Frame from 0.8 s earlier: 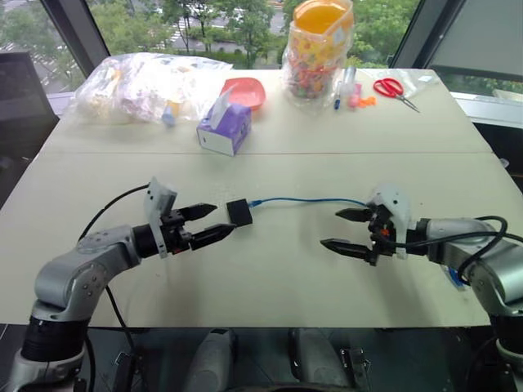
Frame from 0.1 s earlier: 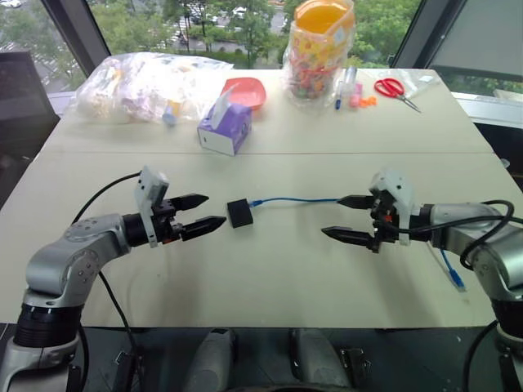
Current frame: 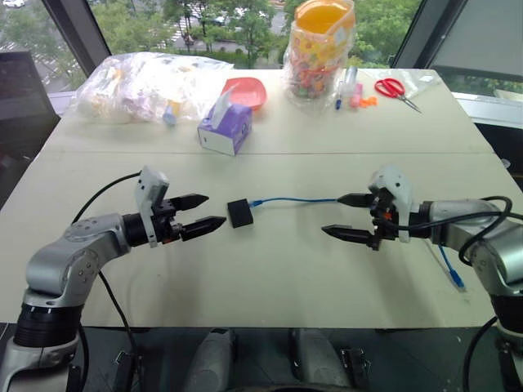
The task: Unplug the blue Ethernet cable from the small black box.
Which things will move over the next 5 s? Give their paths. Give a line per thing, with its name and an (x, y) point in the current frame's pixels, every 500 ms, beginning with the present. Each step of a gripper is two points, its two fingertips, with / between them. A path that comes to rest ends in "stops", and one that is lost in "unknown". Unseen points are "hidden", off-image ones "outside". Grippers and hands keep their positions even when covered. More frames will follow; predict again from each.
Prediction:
small black box: (239, 213) (237, 213) (234, 213) (230, 213) (227, 213) (249, 161) (253, 154) (251, 160) (243, 171) (239, 184) (237, 187)
blue Ethernet cable: (369, 209) (366, 207) (362, 206) (358, 204) (354, 203) (373, 183) (378, 185) (376, 187) (363, 193) (357, 197) (356, 198)
left gripper: (209, 198)/(227, 218) (211, 199)/(230, 221) (214, 201)/(233, 224) (215, 202)/(234, 226) (213, 202)/(234, 225) (226, 176)/(245, 197) (243, 152)/(261, 174) (255, 163)/(263, 173) (250, 176)/(256, 183) (246, 189)/(251, 196) (244, 191)/(249, 198)
right gripper: (336, 200)/(321, 229) (304, 198)/(296, 225) (271, 196)/(271, 221) (249, 196)/(253, 214) (245, 200)/(247, 205) (266, 147)/(267, 153) (270, 138)/(270, 145) (267, 144)/(268, 151) (264, 154)/(262, 190) (268, 159)/(268, 198) (268, 166)/(270, 186)

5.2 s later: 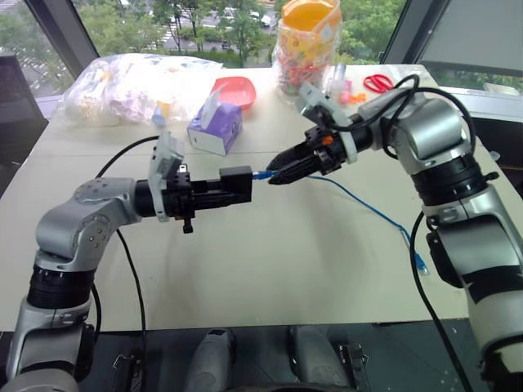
small black box: (236, 185) (234, 185) (234, 187) (234, 189) (234, 188) (235, 189) (235, 189) (236, 190) (232, 186) (247, 186) (249, 176)
blue Ethernet cable: (355, 198) (355, 199) (354, 199) (354, 199) (354, 199) (354, 199) (354, 199) (355, 199) (404, 206) (413, 212) (418, 211)
left gripper: (244, 189)/(248, 197) (242, 190)/(247, 198) (242, 191)/(247, 199) (242, 194)/(247, 201) (242, 193)/(247, 200) (243, 193)/(248, 200) (243, 194)/(248, 201) (244, 194)/(248, 202) (239, 190)/(244, 198) (252, 189)/(257, 196) (251, 181)/(256, 187)
right gripper: (266, 170)/(268, 182) (256, 168)/(260, 186) (255, 169)/(260, 190) (257, 177)/(257, 183) (252, 168)/(257, 194) (251, 171)/(255, 194) (253, 178)/(253, 185) (254, 179)/(255, 185) (313, 164)/(314, 169) (334, 157)/(329, 164) (351, 135)/(324, 153)

